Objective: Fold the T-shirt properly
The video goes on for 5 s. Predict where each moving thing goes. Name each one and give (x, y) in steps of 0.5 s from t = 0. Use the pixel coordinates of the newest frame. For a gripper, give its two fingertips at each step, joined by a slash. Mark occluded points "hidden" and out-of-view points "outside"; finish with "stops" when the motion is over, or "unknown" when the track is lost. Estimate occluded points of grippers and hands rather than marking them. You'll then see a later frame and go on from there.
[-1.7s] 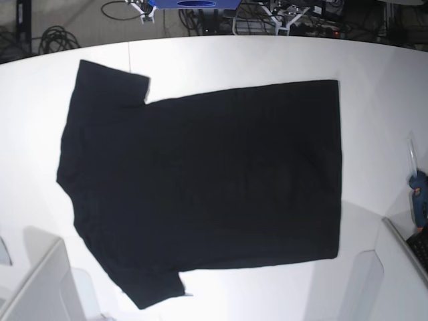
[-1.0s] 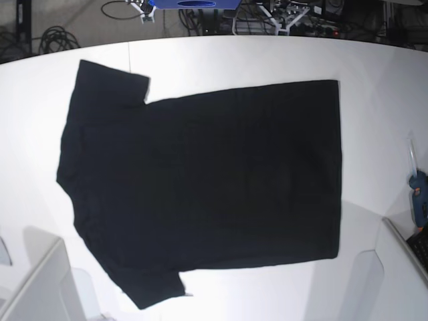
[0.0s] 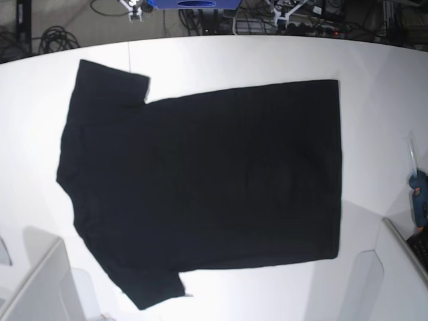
robot's left gripper: outside outside (321, 14)/(321, 14) (354, 61)/(354, 61) (382, 80)/(358, 84) (376, 80)/(354, 86) (350, 83)/(329, 89) (337, 91)/(317, 100) (320, 95)/(314, 98) (327, 95)/(327, 95) (336, 93)/(320, 102)
robot's right gripper: outside outside (75, 19)/(75, 19) (65, 84)/(62, 83) (53, 107)/(47, 95) (68, 102)/(61, 91) (84, 101)/(76, 91) (83, 92)/(83, 92) stops

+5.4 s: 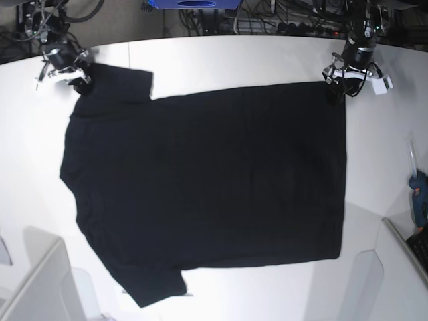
black T-shirt: (202, 180) (202, 180) (202, 180) (202, 175) (203, 165) (204, 161) (206, 157) (208, 169) (207, 184) (206, 189) (205, 190)
robot's left gripper: (347, 93)/(332, 103) (348, 95)/(334, 106) (340, 95)/(334, 100) (336, 95)/(336, 95) (339, 79)/(338, 79) (350, 76)/(350, 76) (343, 94)/(343, 95) (348, 123)/(348, 124) (351, 135)/(351, 136) (357, 150)/(357, 150) (357, 158)/(357, 159)
robot's right gripper: (83, 92)/(83, 92) (83, 92)/(83, 91) (83, 92)/(83, 91) (84, 87)/(84, 87) (88, 67)/(88, 67) (82, 70)/(82, 69) (86, 106)/(86, 106) (85, 151)/(85, 151) (86, 174)/(85, 174) (83, 190)/(83, 189) (91, 201)/(91, 201)

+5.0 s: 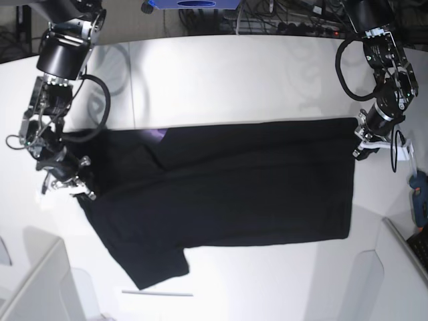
black T-shirt: (205, 191) (205, 191) (205, 191) (205, 191) (205, 191) (205, 191) (205, 188) (204, 174) (205, 144) (211, 124) (212, 122)
robot's left gripper: (357, 159)/(357, 160) (352, 163)/(351, 163) (388, 162)/(374, 182) (370, 110)/(356, 129) (367, 121)/(356, 142) (348, 134)/(342, 144) (339, 138)/(338, 139) (348, 123)/(347, 124) (349, 90)/(348, 91) (363, 77)/(362, 78) (363, 75)/(362, 76)
robot's right gripper: (90, 202)/(90, 201) (92, 195)/(91, 195) (73, 197)/(66, 187) (79, 144)/(73, 125) (73, 145)/(67, 127) (73, 149)/(68, 131) (77, 143)/(77, 142) (66, 128)/(66, 127) (60, 95)/(60, 94) (68, 69)/(68, 68) (69, 64)/(69, 64)

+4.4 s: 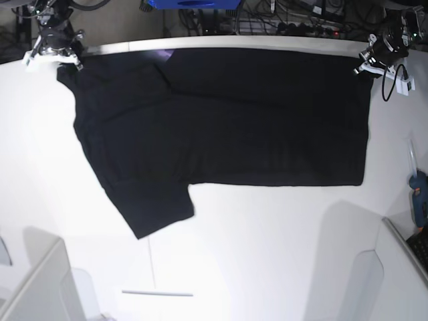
robot's left gripper: (363, 79)/(362, 80) (363, 75)/(362, 76) (369, 69)/(358, 75) (409, 75)/(391, 91) (409, 113)/(391, 129) (415, 108)/(395, 125) (416, 108)/(396, 124) (411, 122)/(394, 141) (393, 172)/(370, 188) (371, 179)/(347, 189) (368, 178)/(344, 188)
robot's right gripper: (68, 72)/(68, 71) (69, 64)/(69, 63) (70, 69)/(66, 61) (38, 84)/(31, 70) (77, 181)/(66, 168) (101, 206)/(86, 196) (117, 207)/(98, 199) (112, 199)/(111, 199) stops

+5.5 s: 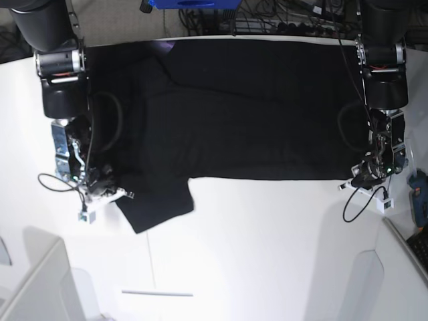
black T-shirt: (213, 118) (213, 118) (214, 116) (215, 112) (216, 103) (216, 95) (217, 88) (218, 84) stops
robot's left gripper: (355, 183)/(354, 184) (349, 184)/(348, 184) (357, 178)/(356, 178) (359, 166)/(358, 166) (360, 147)/(359, 147) (363, 132)/(363, 132) (362, 119)/(361, 119) (375, 115)/(374, 115) (375, 95)/(374, 95) (371, 79)/(370, 79) (378, 78)/(363, 76)
robot's right gripper: (111, 200)/(111, 200) (116, 206)/(115, 206) (100, 194)/(99, 194) (88, 181)/(88, 180) (75, 153)/(75, 153) (77, 131)/(77, 130) (74, 115)/(74, 115) (70, 111)/(70, 111) (72, 93)/(72, 93) (74, 83)/(73, 83) (77, 85)/(69, 80)

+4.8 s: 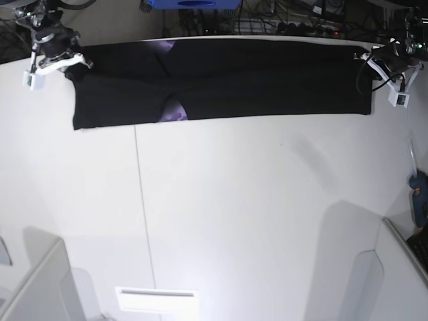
black T-shirt: (219, 81) (218, 86) (217, 92) (216, 98) (217, 107) (217, 107) (217, 107) (217, 107) (217, 107) (224, 107) (230, 108)
robot's left gripper: (371, 77)/(370, 77) (401, 84)/(370, 84) (370, 77)/(370, 77) (357, 95)/(357, 95) (386, 128)/(386, 128) (401, 123)/(386, 128) (396, 104)/(371, 109) (380, 104)/(353, 106) (368, 108)/(350, 110) (362, 111)/(361, 112) (381, 124)/(378, 123)
robot's right gripper: (73, 83)/(73, 83) (76, 88)/(66, 82) (99, 97)/(99, 97) (95, 113)/(95, 113) (94, 133)/(94, 133) (94, 139)/(94, 139) (96, 134)/(96, 134) stops

